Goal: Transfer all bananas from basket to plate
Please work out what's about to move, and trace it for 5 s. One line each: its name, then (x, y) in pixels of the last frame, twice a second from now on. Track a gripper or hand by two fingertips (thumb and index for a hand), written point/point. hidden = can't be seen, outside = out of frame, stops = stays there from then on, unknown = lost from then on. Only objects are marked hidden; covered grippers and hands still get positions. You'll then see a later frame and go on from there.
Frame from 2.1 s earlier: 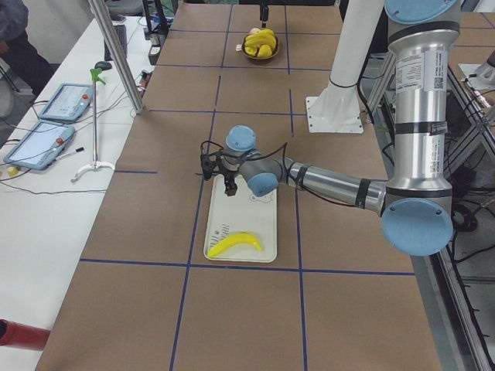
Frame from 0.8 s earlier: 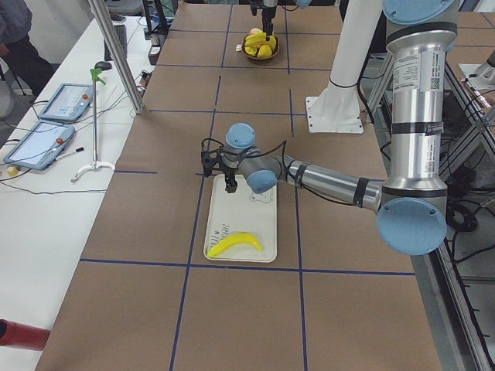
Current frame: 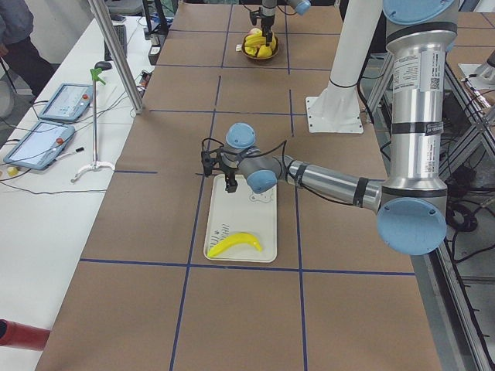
darker yellow banana: (258, 42) (258, 41) (257, 41) (256, 42) (250, 46) (253, 57) (256, 69) (256, 76) (255, 78) stops
robot's left gripper: (228, 189)/(224, 169) (228, 190)/(224, 169) (228, 190)/(224, 169) (228, 189)/(224, 168) (228, 177)/(224, 157) (226, 140)/(221, 120) (233, 110)/(227, 90) (241, 96)/(236, 77) (246, 89)/(241, 71) (247, 85)/(242, 72) (247, 83)/(244, 75)
robot's right gripper: (268, 48)/(264, 39) (268, 48)/(265, 42) (266, 48)/(265, 44) (265, 45)/(263, 41) (258, 50)/(257, 47) (256, 63)/(256, 60) (258, 74)/(257, 73) (258, 80)/(258, 79) (261, 82)/(260, 81) stops

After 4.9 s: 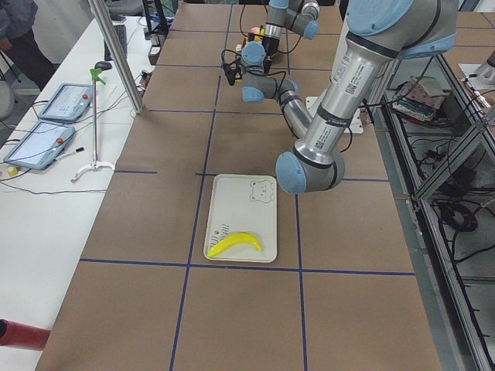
darker yellow banana: (254, 80) (254, 81) (253, 86) (249, 103) (243, 127) (241, 164) (239, 194) (236, 209) (233, 223) (231, 230) (231, 230)
hand on the left: (10, 44)/(7, 50) (10, 44)/(7, 50) (9, 44)/(6, 50) (7, 46)/(4, 51) (10, 47)/(7, 52) (7, 43)/(5, 47) (5, 39)/(3, 44) outside outside outside (11, 29)/(8, 35)
robot's left gripper: (247, 83)/(244, 75) (247, 82)/(245, 75) (246, 87)/(243, 81) (238, 108)/(235, 102) (231, 132)/(228, 127) (228, 172)/(224, 166) (225, 208)/(221, 202) (222, 227)/(217, 221) (217, 237)/(212, 231) (217, 230)/(207, 213) (220, 189)/(212, 171)
robot's right gripper: (263, 84)/(262, 82) (263, 83)/(262, 81) (261, 80)/(260, 77) (257, 77)/(257, 73) (253, 63)/(254, 56) (258, 51)/(256, 42) (259, 50)/(257, 41) (258, 50)/(257, 41) (259, 50)/(257, 41) (257, 48)/(255, 39) (260, 41)/(257, 31)

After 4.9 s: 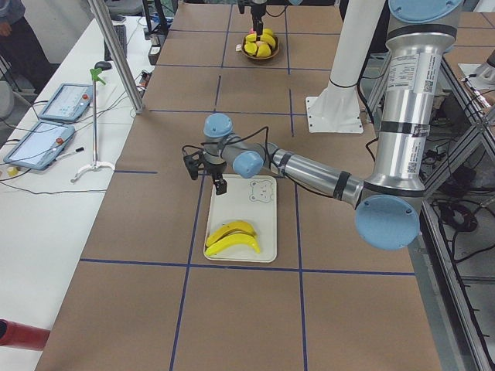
bright yellow banana: (261, 38) (261, 38) (261, 38) (261, 38) (261, 38) (261, 38) (260, 38) (258, 39) (255, 40) (254, 45) (259, 60)
hand on the left: (11, 29)/(8, 35) outside outside outside (19, 36)/(15, 40) outside outside outside outside outside (49, 29)/(46, 36)
hand on the right: outside outside (47, 24)/(53, 28) (53, 17)/(57, 22) (54, 16)/(57, 21) (46, 26)/(50, 30) (35, 28)/(39, 32) (31, 26)/(35, 31) (34, 25)/(39, 30) (37, 24)/(41, 29) outside
robot's left gripper: (219, 195)/(210, 177) (225, 176)/(217, 158) (227, 172)/(219, 154) (229, 169)/(221, 152) (229, 169)/(221, 152) (230, 170)/(221, 152) (230, 170)/(222, 152) (230, 169)/(221, 151) (231, 164)/(223, 146) (231, 140)/(224, 122) (240, 114)/(236, 96)
robot's right gripper: (259, 42)/(256, 33) (267, 35)/(264, 26) (265, 36)/(264, 27) (266, 39)/(266, 29) (268, 43)/(269, 33) (269, 43)/(269, 37) (269, 43)/(269, 39) (268, 40)/(268, 36) (268, 38)/(268, 35) (261, 49)/(262, 47) (263, 61)/(263, 60)

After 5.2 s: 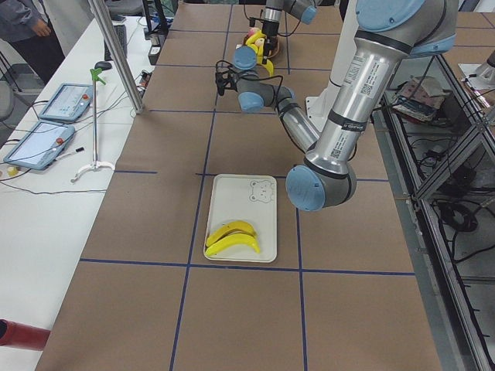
bright yellow banana: (261, 66) (261, 69) (261, 73) (262, 74) (262, 74) (262, 74) (262, 75) (255, 95) (246, 119) (238, 143) (235, 169)
hand on the left: (49, 29)/(46, 36) (41, 33)/(38, 39) (33, 37)/(30, 43) (31, 36)/(28, 42) (34, 36)/(31, 42) (36, 36)/(33, 42) (28, 38)/(25, 43) (31, 38)/(27, 44) (36, 38)/(32, 44) (41, 39)/(37, 45) (47, 38)/(43, 44)
robot's left gripper: (243, 106)/(239, 87) (244, 95)/(241, 76) (250, 86)/(245, 67) (254, 84)/(250, 70) (254, 82)/(250, 71) (253, 80)/(251, 73) (252, 80)/(250, 74) (245, 94)/(243, 88) (233, 120)/(230, 115) (227, 150)/(222, 145) (221, 180)/(216, 175)
robot's right gripper: (265, 66)/(264, 65) (271, 74)/(270, 73) (273, 77)/(272, 76) (273, 77)/(272, 76) (274, 77)/(273, 77) (274, 78)/(273, 77) (273, 75)/(271, 73) (270, 73)/(269, 70) (268, 69)/(268, 63) (263, 64)/(264, 57) (262, 62)/(264, 55)

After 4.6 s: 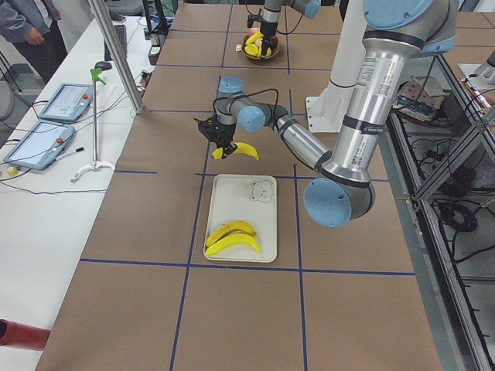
bright yellow banana: (236, 149) (235, 177) (235, 196) (234, 210) (233, 216) stops
hand on the left: (43, 39)/(39, 45) (49, 38)/(45, 44) (42, 40)/(38, 45) (38, 41)/(34, 46) (37, 40)/(34, 46) (37, 41)/(34, 47) (39, 43)/(35, 49) (40, 45)/(36, 50) (40, 47)/(36, 53) (36, 53)/(32, 58) (37, 55)/(33, 60)
robot's left gripper: (224, 158)/(220, 154) (222, 187)/(217, 183) (222, 210)/(217, 205) (221, 222)/(216, 217) (221, 226)/(209, 212) (219, 194)/(208, 176) (227, 159)/(219, 141) (231, 147)/(224, 128) stops
robot's right gripper: (262, 63)/(264, 56) (262, 62)/(264, 55) (263, 62)/(264, 54) (263, 61)/(264, 54) (262, 61)/(263, 54) (262, 52)/(261, 44) (261, 36)/(257, 27) (266, 25)/(258, 16) (266, 30)/(258, 21) (267, 36)/(260, 27) (269, 38)/(261, 30)

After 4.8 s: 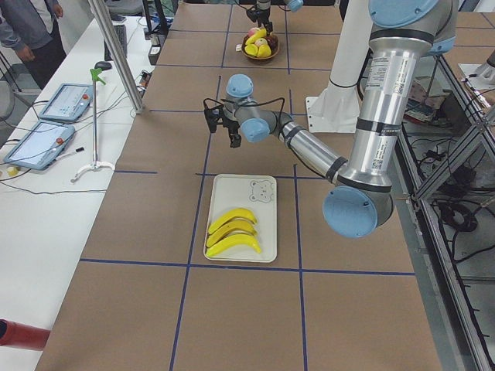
bright yellow banana: (258, 35) (258, 35) (258, 35) (258, 35) (254, 32) (249, 30) (250, 40) (254, 56) (256, 69) (254, 78) (256, 81)
hand on the left: (33, 56)/(29, 61) (41, 54)/(37, 60) (48, 52)/(45, 58) (46, 47)/(43, 52) (39, 45)/(35, 51) (31, 44)/(27, 50) (31, 42)/(26, 48) (34, 39)/(30, 45) stops
robot's left gripper: (233, 146)/(226, 128) (233, 147)/(226, 128) (233, 147)/(226, 128) (233, 147)/(226, 128) (233, 146)/(227, 128) (234, 140)/(228, 122) (236, 129)/(230, 111) (239, 115)/(232, 97) (243, 101)/(235, 83) (245, 92)/(238, 75) (248, 90)/(241, 73)
robot's right gripper: (268, 37)/(261, 29) (269, 38)/(262, 31) (269, 38)/(263, 32) (267, 38)/(264, 34) (266, 35)/(262, 31) (262, 33)/(259, 29) (256, 40)/(253, 37) (257, 58)/(255, 57) (262, 75)/(261, 75) (265, 87)/(263, 88) (267, 90)/(265, 91)

